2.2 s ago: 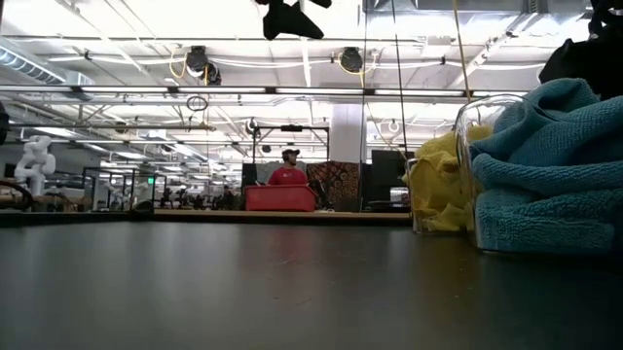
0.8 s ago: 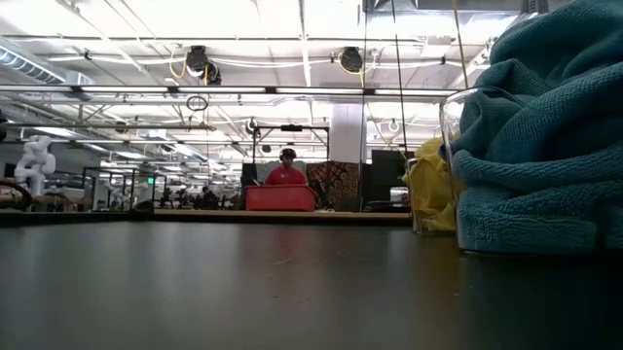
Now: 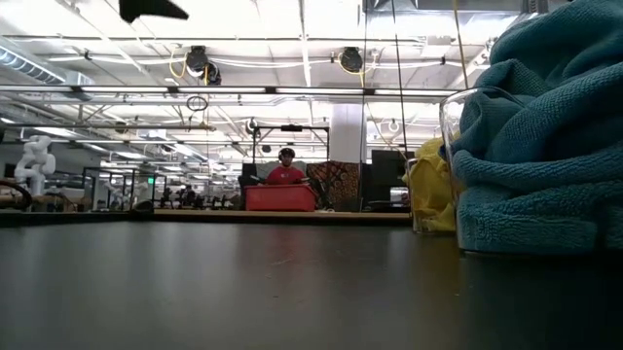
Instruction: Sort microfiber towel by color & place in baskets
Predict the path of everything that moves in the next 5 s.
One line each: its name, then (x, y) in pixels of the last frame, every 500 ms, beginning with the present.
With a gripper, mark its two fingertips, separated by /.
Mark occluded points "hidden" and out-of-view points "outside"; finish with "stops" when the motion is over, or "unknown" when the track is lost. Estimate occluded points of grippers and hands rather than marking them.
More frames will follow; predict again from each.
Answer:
robot's left gripper: (193, 17)/outside (190, 63)/(198, 34) (182, 89)/(191, 61) (173, 116)/(182, 88) (168, 137)/(175, 108) (166, 153)/(172, 125) stops
robot's right gripper: outside outside/(569, 18) (565, 48)/(551, 76) (557, 80)/(546, 108) (543, 127)/(537, 155) (536, 131)/(531, 157) stops

